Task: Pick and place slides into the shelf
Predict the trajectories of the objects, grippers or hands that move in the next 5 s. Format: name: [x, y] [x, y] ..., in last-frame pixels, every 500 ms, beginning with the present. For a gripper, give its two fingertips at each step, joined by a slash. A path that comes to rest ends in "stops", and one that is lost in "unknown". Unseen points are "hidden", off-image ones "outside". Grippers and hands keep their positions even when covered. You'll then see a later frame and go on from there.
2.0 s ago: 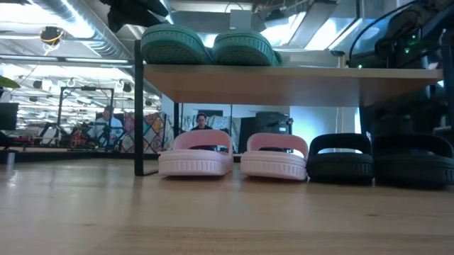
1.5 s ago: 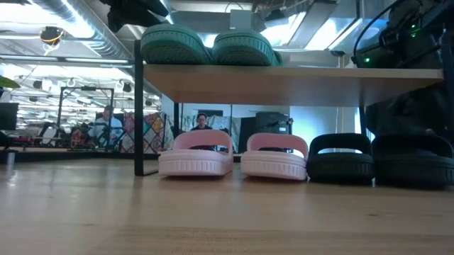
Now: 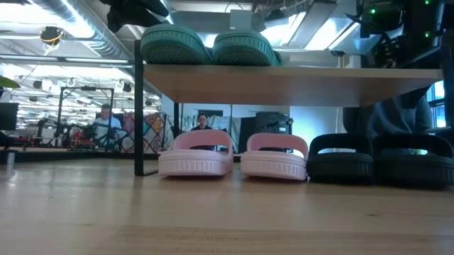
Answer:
wooden shelf with black frame: [294, 106] [294, 106] [294, 106] [294, 106] [294, 106] [298, 106] [322, 106] [343, 107] stops
green slide: [176, 45] [176, 45] [176, 45] [176, 45] [176, 45] [181, 45] [208, 45] [231, 45] stops
green slide: [246, 49] [246, 49] [246, 49] [246, 49] [246, 49] [250, 49] [275, 49] [297, 49] stops
pink slide: [196, 154] [196, 154] [196, 154] [196, 154] [196, 154] [196, 154] [204, 154] [225, 154] [232, 154] stops
pink slide: [275, 157] [275, 157] [275, 157] [275, 157] [275, 157] [275, 157] [275, 157] [291, 157] [297, 157] stops
black slide: [340, 159] [340, 159] [340, 159] [340, 159] [340, 159] [341, 159] [342, 159] [357, 159] [364, 159] stops
black slide: [415, 161] [415, 161] [415, 161] [415, 161] [415, 161] [416, 161] [427, 161] [442, 161] [445, 161] stops
robot's left gripper: [164, 27]/[167, 16] [163, 28]/[167, 16] [163, 28]/[167, 16] [140, 41]/[144, 29] [127, 77]/[131, 68] [150, 79]/[156, 70] [174, 90]/[182, 81] [190, 86]/[198, 75] [190, 84]/[197, 73] [168, 38]/[173, 26] outside
robot's right gripper: [413, 95]/[408, 95] [412, 113]/[408, 112] [409, 109]/[403, 108] [399, 83]/[396, 82] [391, 59]/[390, 58] [378, 41]/[381, 43] [379, 41]/[381, 43] [379, 42]/[381, 43] [379, 42]/[382, 43] [371, 36]/[375, 38] [339, 38]/[343, 42]

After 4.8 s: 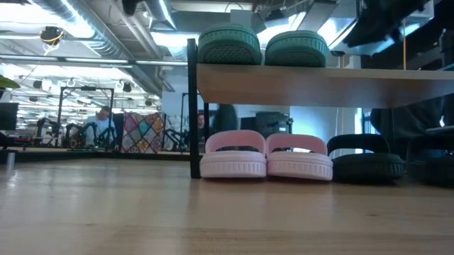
robot's left gripper: outside outside [146, 4]/outside [125, 14]/outside [126, 47]/[123, 35] [128, 73]/[128, 63] stops
robot's right gripper: [347, 31]/[351, 34] [338, 39]/[342, 43] [337, 36]/[341, 40] [341, 31]/[343, 36] [347, 43]/[349, 48] [350, 52]/[351, 58] stops

